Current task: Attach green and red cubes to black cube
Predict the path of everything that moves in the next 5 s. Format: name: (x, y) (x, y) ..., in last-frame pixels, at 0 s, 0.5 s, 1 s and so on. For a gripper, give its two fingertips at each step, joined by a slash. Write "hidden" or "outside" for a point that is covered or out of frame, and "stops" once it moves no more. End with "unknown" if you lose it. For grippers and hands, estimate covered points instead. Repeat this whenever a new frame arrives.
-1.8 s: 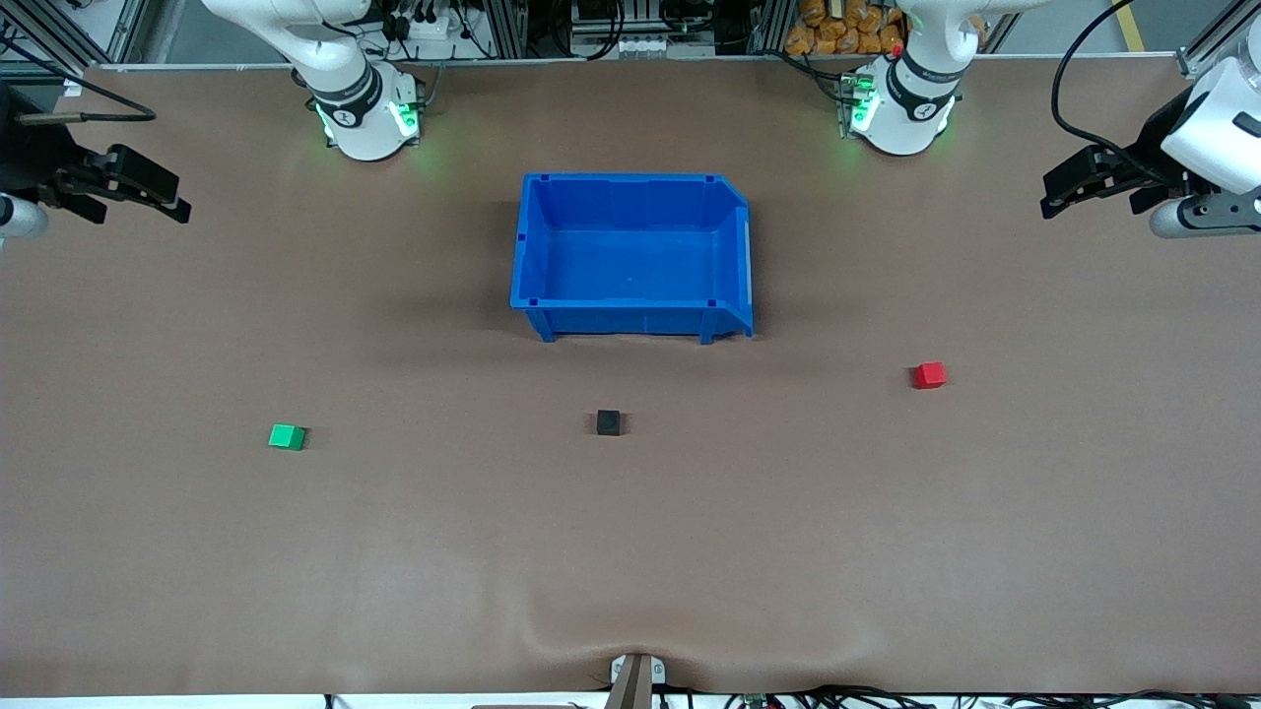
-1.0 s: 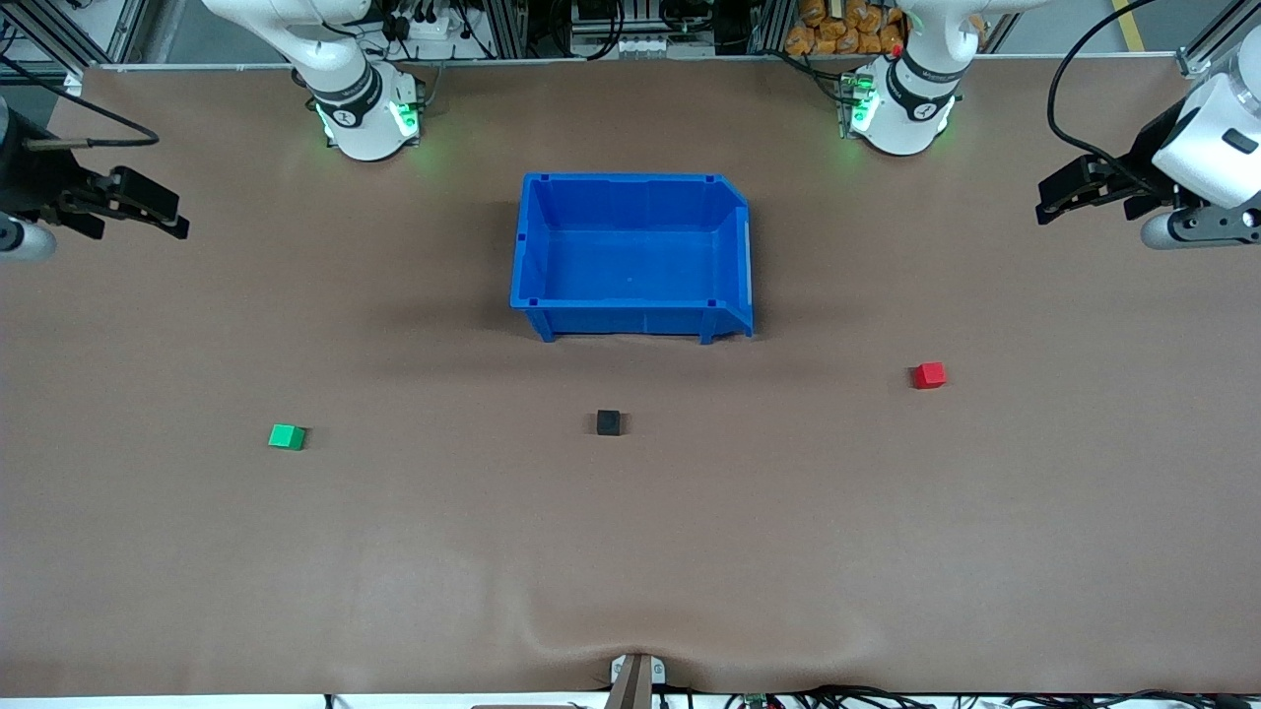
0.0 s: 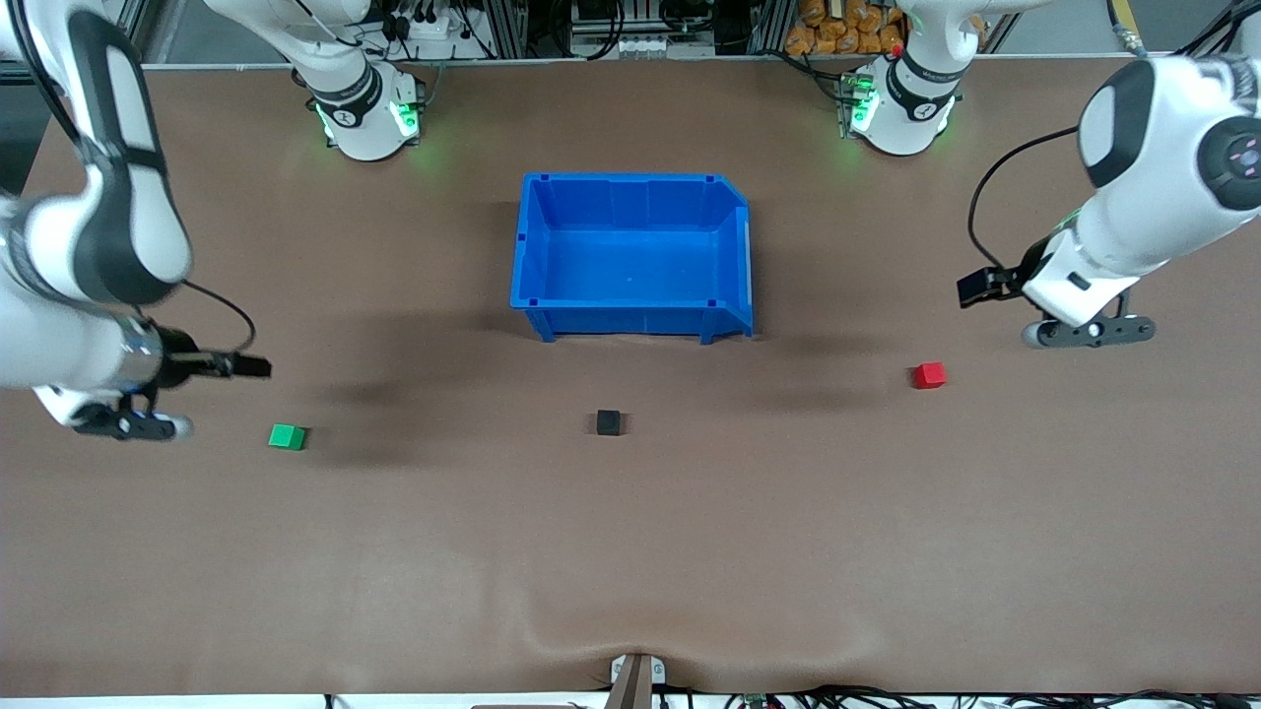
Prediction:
green cube: (288, 437) (288, 437) (288, 437) (288, 437) (276, 444) (317, 457) (369, 472) hidden hidden hidden hidden
red cube: (928, 374) (928, 374) (928, 374) (928, 374) (928, 376) (925, 385) (921, 396) (859, 407) (786, 419) (713, 431) (683, 429)
robot's left gripper: (971, 303)/(1037, 298) (943, 331)/(1003, 327) (922, 350)/(978, 346) (911, 372)/(963, 369) (918, 378)/(963, 375) (923, 380)/(946, 378) (922, 396)/(942, 390) (865, 428)/(882, 416) (773, 440)/(783, 422) (718, 438)/(723, 417) (668, 438)/(669, 417)
robot's right gripper: (209, 365)/(267, 369) (236, 413)/(288, 418) (258, 422)/(307, 427) (269, 426)/(307, 429) (263, 435)/(285, 434) (311, 463)/(332, 451) (354, 479)/(369, 459) (455, 478)/(461, 455) (527, 442)/(528, 419) (557, 436)/(559, 414) (579, 428)/(581, 407)

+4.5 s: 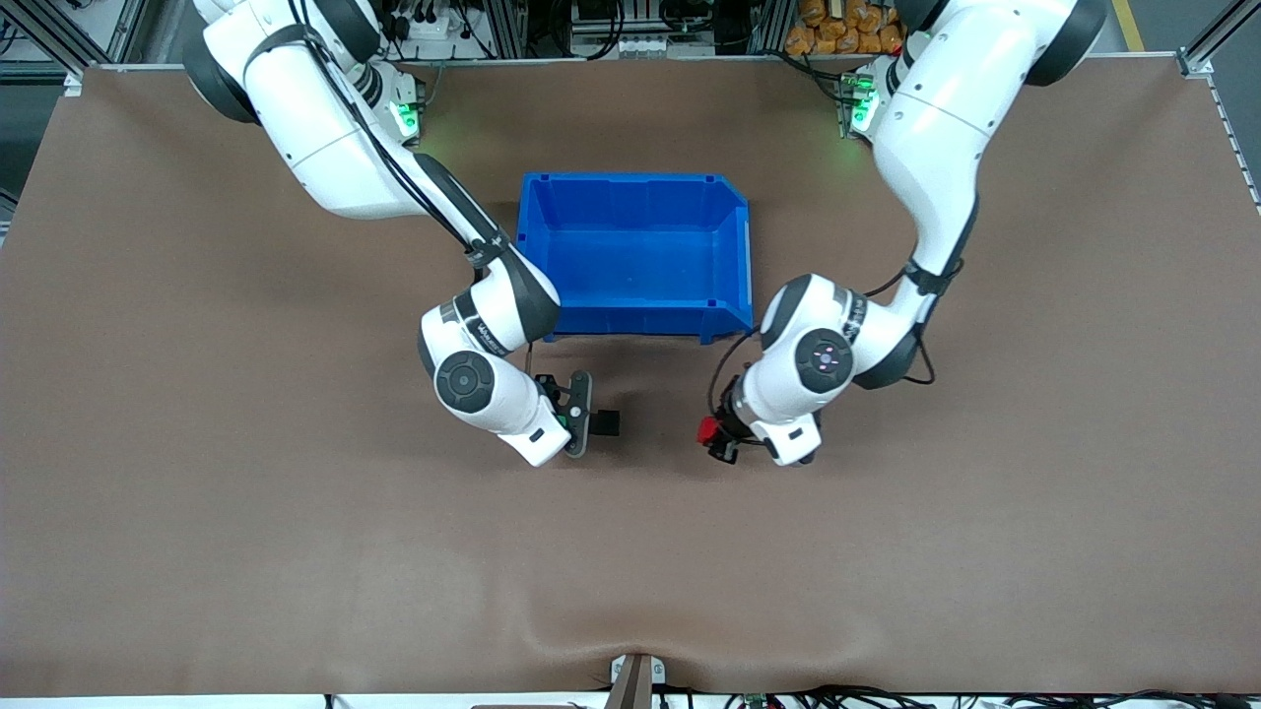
red cube: (709, 431) (682, 429) (654, 426) (630, 423) stops
robot's left gripper: (716, 438)/(720, 417) (667, 438)/(668, 417) (658, 438)/(657, 417) (637, 431)/(637, 410) (636, 430)/(636, 410) (641, 433)/(643, 389) (671, 450)/(680, 398) (750, 454)/(776, 400) (869, 412)/(922, 370) (971, 349)/(1046, 330) (1044, 275)/(1126, 267)
robot's right gripper: (558, 436)/(560, 414) (579, 428)/(581, 407) (573, 444)/(579, 394) (531, 462)/(543, 410) (476, 489)/(505, 437) (403, 508)/(443, 458) (299, 450)/(360, 413) (162, 374)/(237, 354) (116, 291)/(195, 279) (134, 261)/(209, 257) (126, 260)/(202, 258)

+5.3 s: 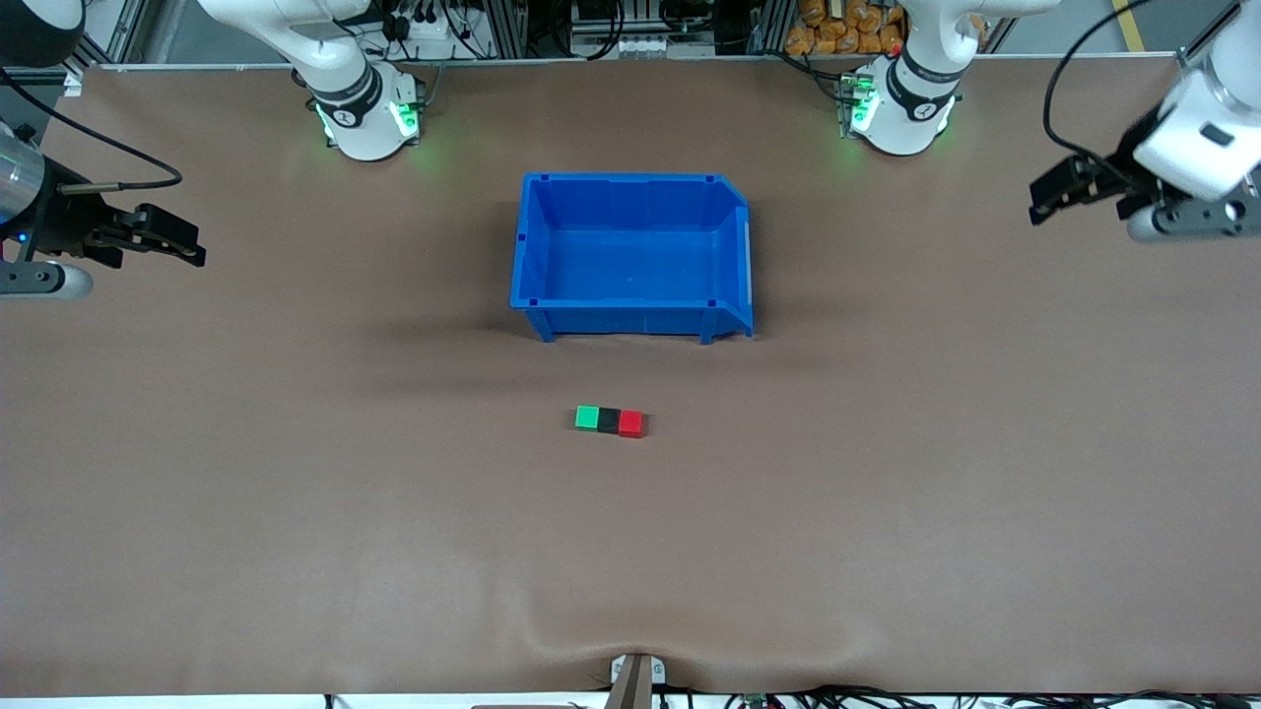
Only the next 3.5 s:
robot's left gripper: (1043, 221)/(1126, 214) (1038, 199)/(1122, 192) (1044, 204)/(1129, 197) (1062, 202)/(1147, 194) stops

